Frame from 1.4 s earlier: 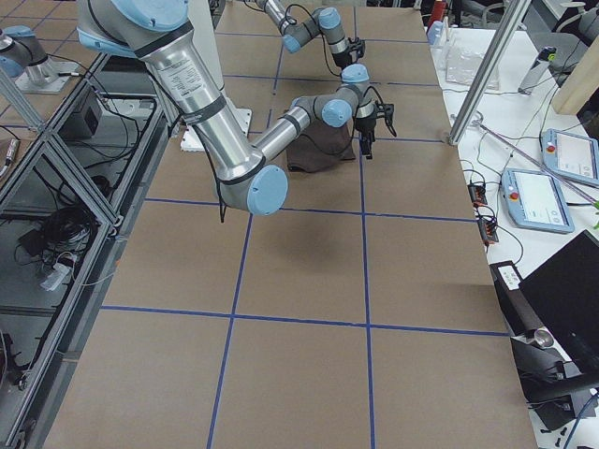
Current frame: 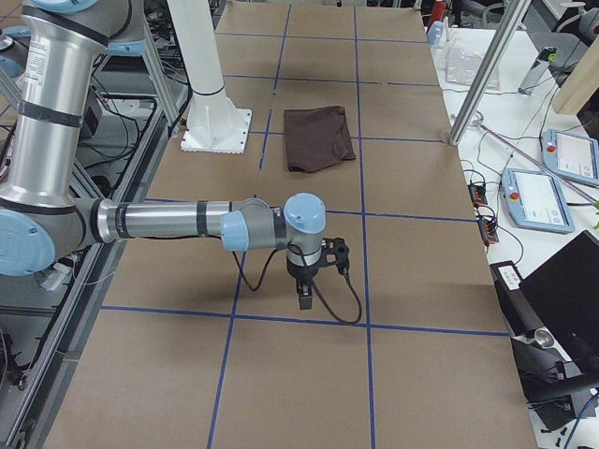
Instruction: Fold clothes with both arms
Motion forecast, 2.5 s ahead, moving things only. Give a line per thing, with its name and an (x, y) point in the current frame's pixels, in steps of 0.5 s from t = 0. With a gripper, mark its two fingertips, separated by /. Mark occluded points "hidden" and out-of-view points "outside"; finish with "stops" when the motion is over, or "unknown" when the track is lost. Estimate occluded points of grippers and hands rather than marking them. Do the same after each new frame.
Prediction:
robot's left gripper: outside/(340, 8) outside/(322, 2) outside outside stops
robot's right gripper: (303, 273)/(308, 302) (287, 276)/(289, 307) (290, 277)/(292, 309) (291, 277)/(293, 309) (292, 277)/(295, 308) (295, 275)/(298, 306)

